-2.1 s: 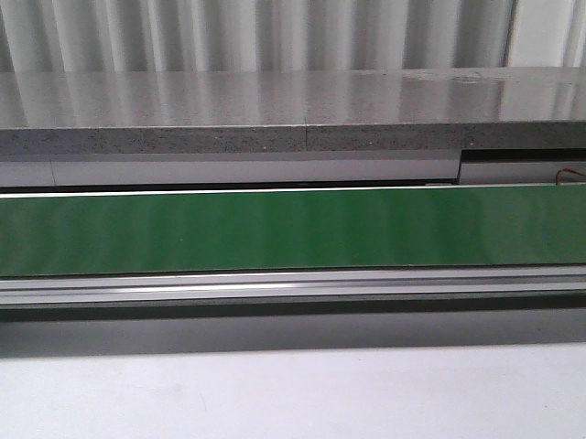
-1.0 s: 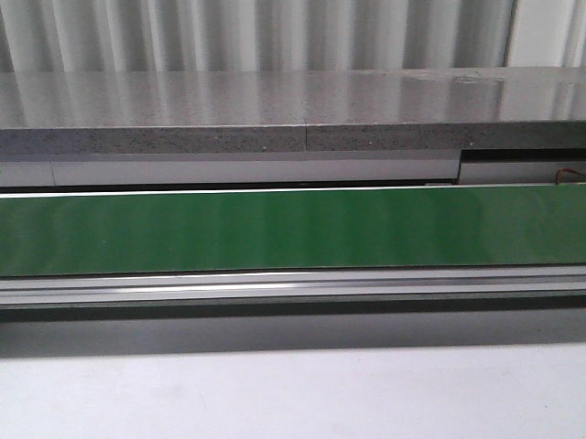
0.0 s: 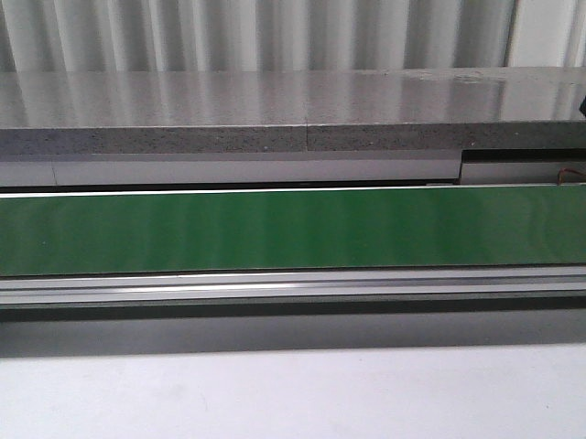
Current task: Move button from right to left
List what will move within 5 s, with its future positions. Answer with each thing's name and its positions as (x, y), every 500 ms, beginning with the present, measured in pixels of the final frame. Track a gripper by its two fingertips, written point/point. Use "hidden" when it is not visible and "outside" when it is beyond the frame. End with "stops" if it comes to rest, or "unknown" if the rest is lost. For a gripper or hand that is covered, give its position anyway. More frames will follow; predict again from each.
yellow push button with blue base: hidden hidden (575, 205) (557, 206) (528, 209) (497, 209) (467, 210) (436, 211) (405, 211) (373, 212) (341, 213)

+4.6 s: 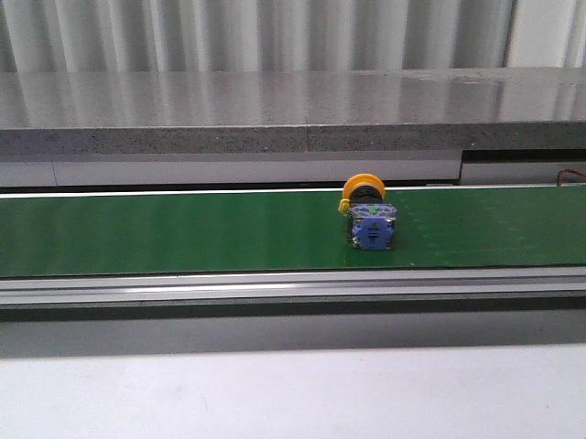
yellow push button with blue base: (368, 212) (336, 213) (306, 214) (276, 214) (242, 215) (214, 214) (193, 181) (90, 41) hidden hidden hidden
robot's left gripper: outside outside outside (98, 131)/(185, 116) (222, 191)/(302, 193) (207, 245)/(281, 255) (208, 228)/(245, 235) (48, 83)/(88, 91) outside outside outside

